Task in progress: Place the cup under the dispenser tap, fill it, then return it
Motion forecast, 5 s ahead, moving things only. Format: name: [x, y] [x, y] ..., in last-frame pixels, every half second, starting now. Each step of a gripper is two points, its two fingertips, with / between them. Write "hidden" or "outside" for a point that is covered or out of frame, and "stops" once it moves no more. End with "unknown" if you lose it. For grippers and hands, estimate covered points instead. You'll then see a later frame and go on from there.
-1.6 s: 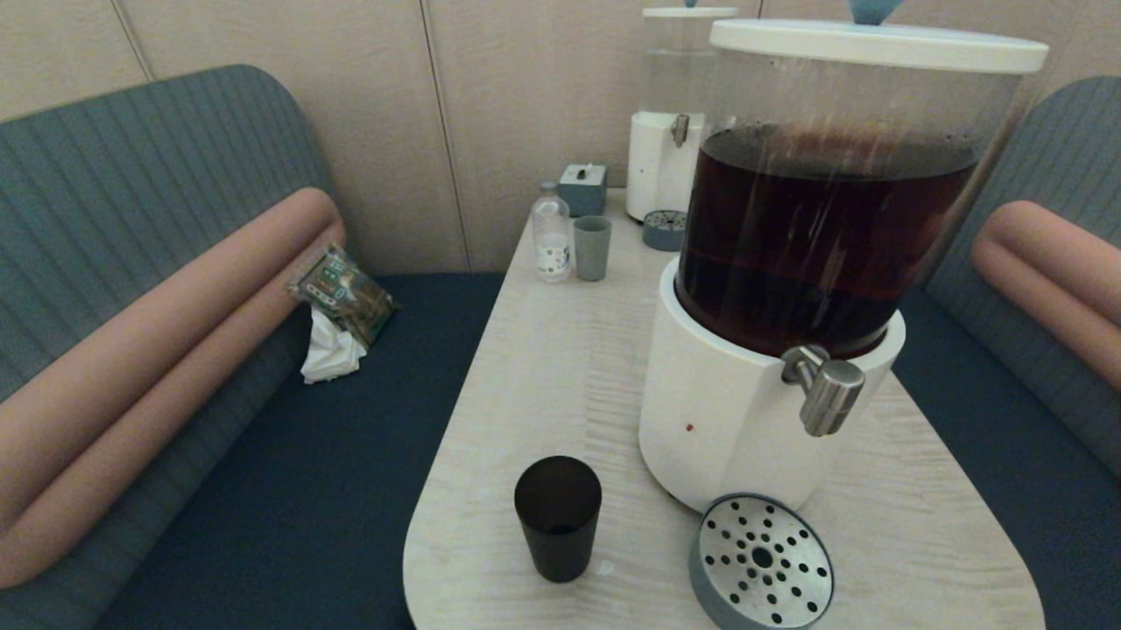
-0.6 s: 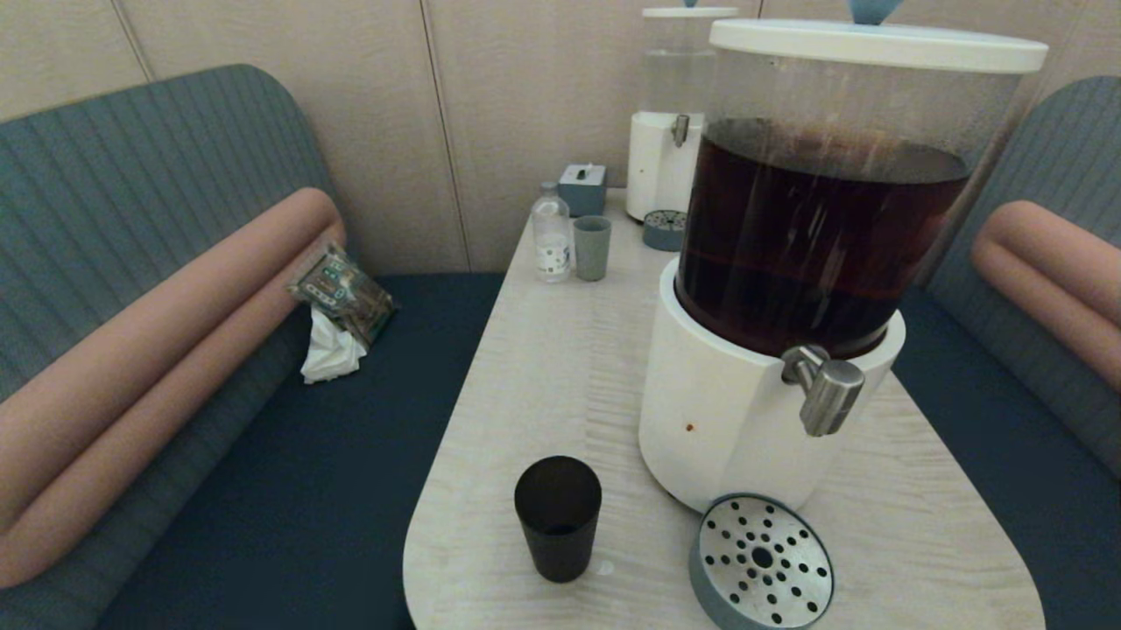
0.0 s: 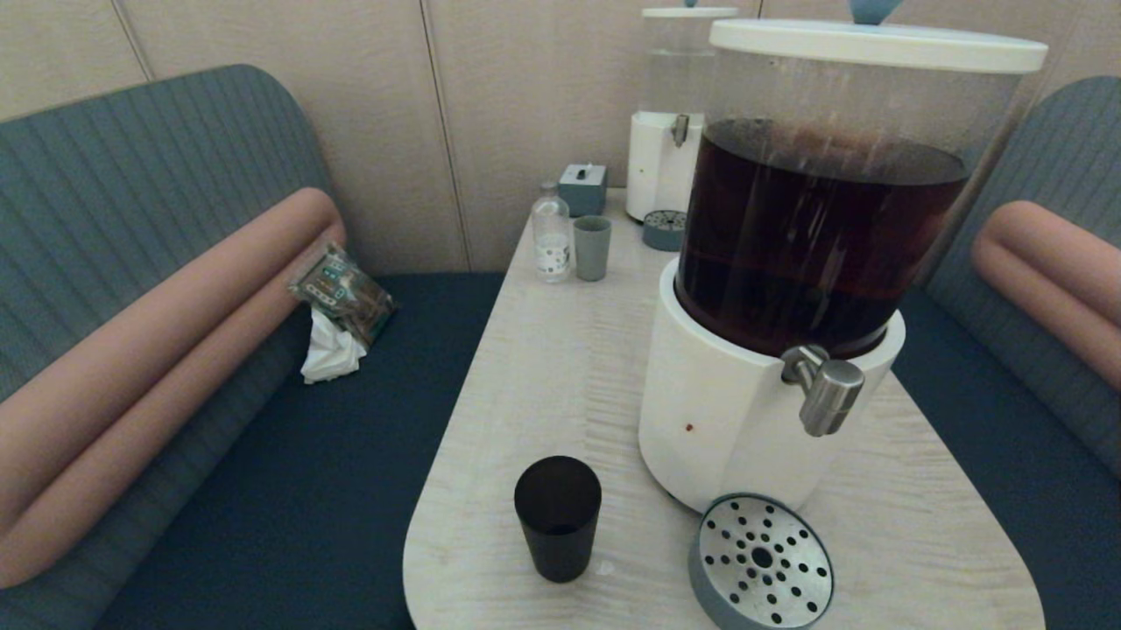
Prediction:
robot's left gripper: outside [166, 492]/[167, 493] [273, 477]/[274, 478] [329, 459]/[330, 460] [359, 466]/[360, 468] [388, 492]/[389, 493] [394, 496]/[402, 517] [411, 515]/[417, 583] [425, 515]/[424, 612] [463, 509]/[460, 611] [481, 484]/[490, 571]

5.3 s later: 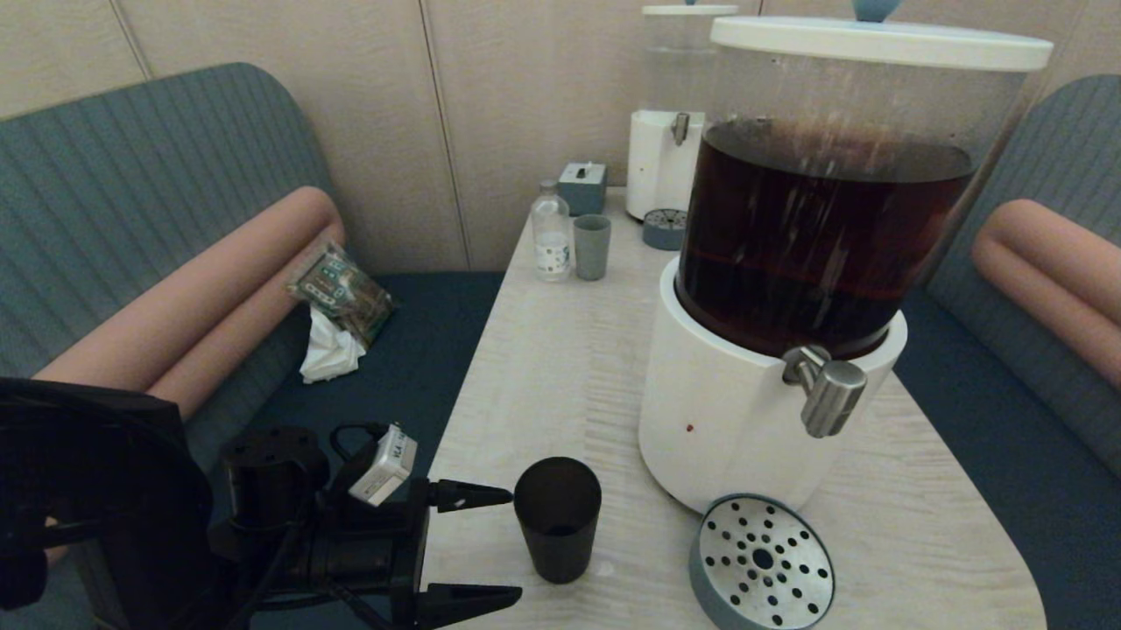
dark translucent cup: [559, 518] [559, 518] [559, 518] [559, 518] [559, 518] [559, 518] [560, 513] [562, 508] [580, 491] [608, 485] [658, 503]
robot's left gripper: [507, 488]/[518, 576] [524, 489]/[535, 579] [538, 485]/[552, 573] [552, 487]/[567, 574] [564, 489]/[582, 575] [571, 483]/[591, 568] [578, 501]/[590, 551] [579, 481]/[591, 533] [589, 450]/[606, 508] [633, 453]/[659, 521] [678, 464]/[712, 529]

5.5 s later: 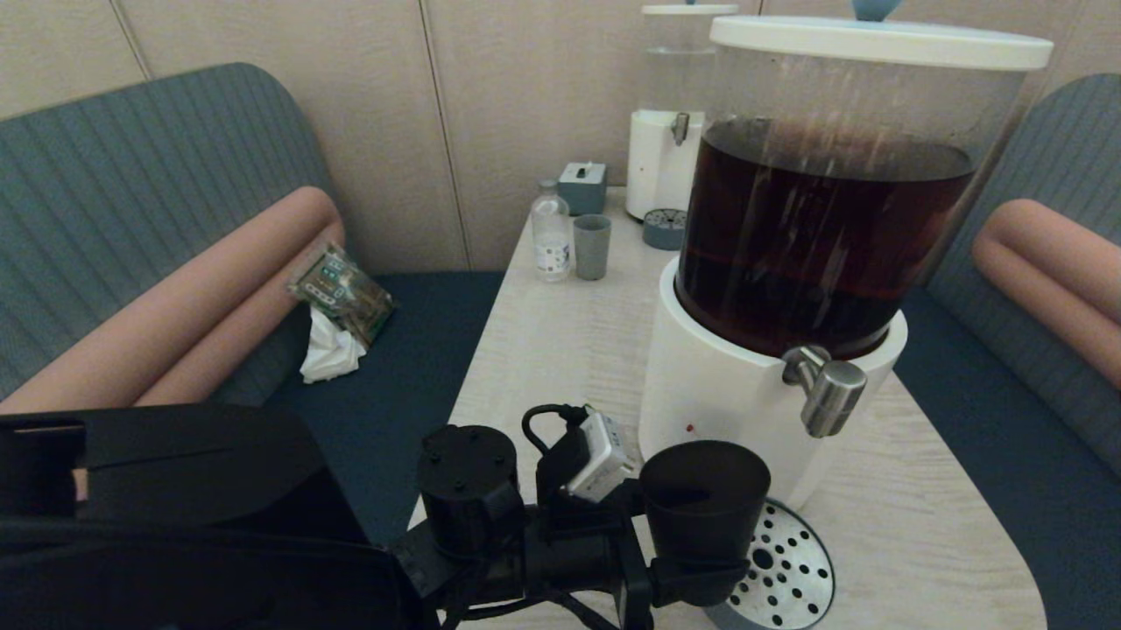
dark translucent cup: [704, 520] [742, 523] [757, 523] [771, 528] [771, 526] [771, 518] [770, 520] [770, 519] [774, 515] [783, 520] [783, 520]
robot's left gripper: [702, 485]/[737, 544] [738, 489]/[774, 547] [752, 488]/[789, 545] [765, 490]/[801, 546] [763, 487]/[799, 542] [762, 482]/[798, 536] [762, 483]/[797, 537] [759, 483]/[794, 537] [753, 474]/[802, 547] [750, 464]/[809, 553] [734, 476]/[797, 578]

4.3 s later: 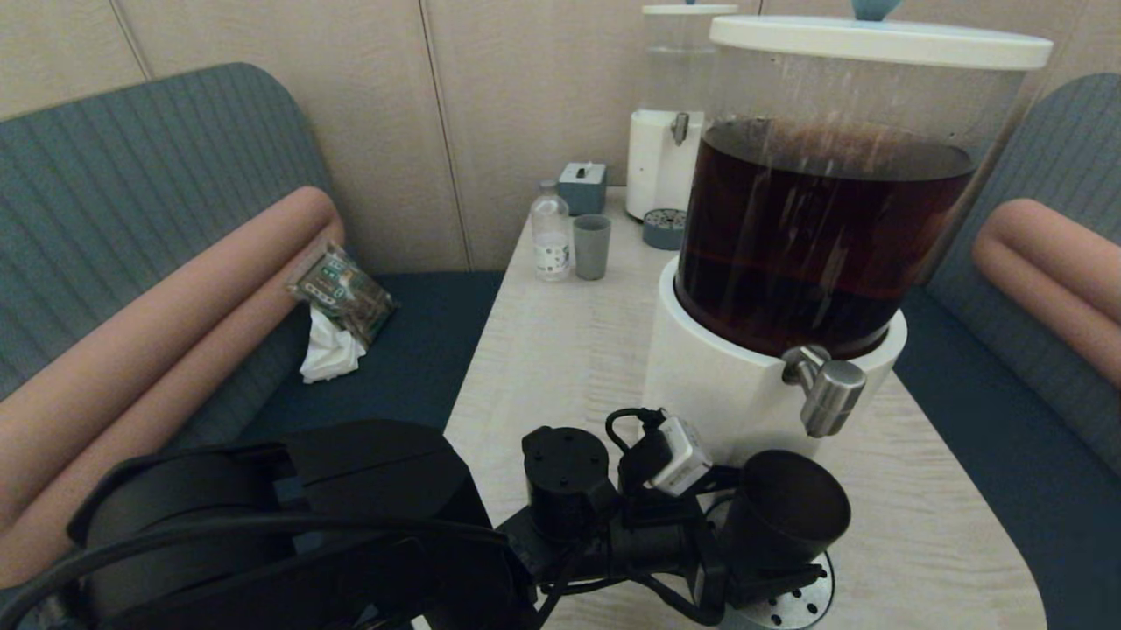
robot's left gripper: [751, 466]/[808, 551] [742, 468]/[804, 565] [717, 481]/[784, 594] [654, 405]/[736, 500] [504, 309]/[577, 349] [362, 241]/[366, 241] [36, 105]/[38, 105] outside outside outside outside

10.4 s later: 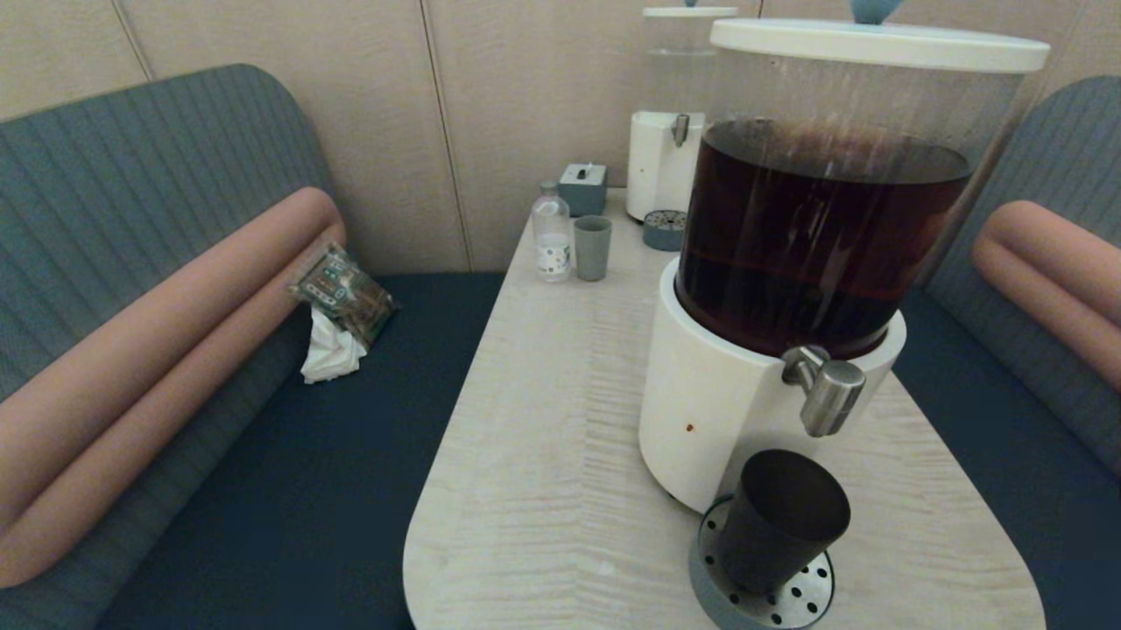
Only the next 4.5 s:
robot's right gripper: outside [992, 334]/[993, 335] [943, 353]/[945, 353] [885, 356]/[887, 356] [854, 347]/[855, 347] [839, 338]/[841, 337] [826, 336]/[827, 335] [814, 333]/[816, 332] [802, 336]/[803, 335] [790, 333]/[791, 332]

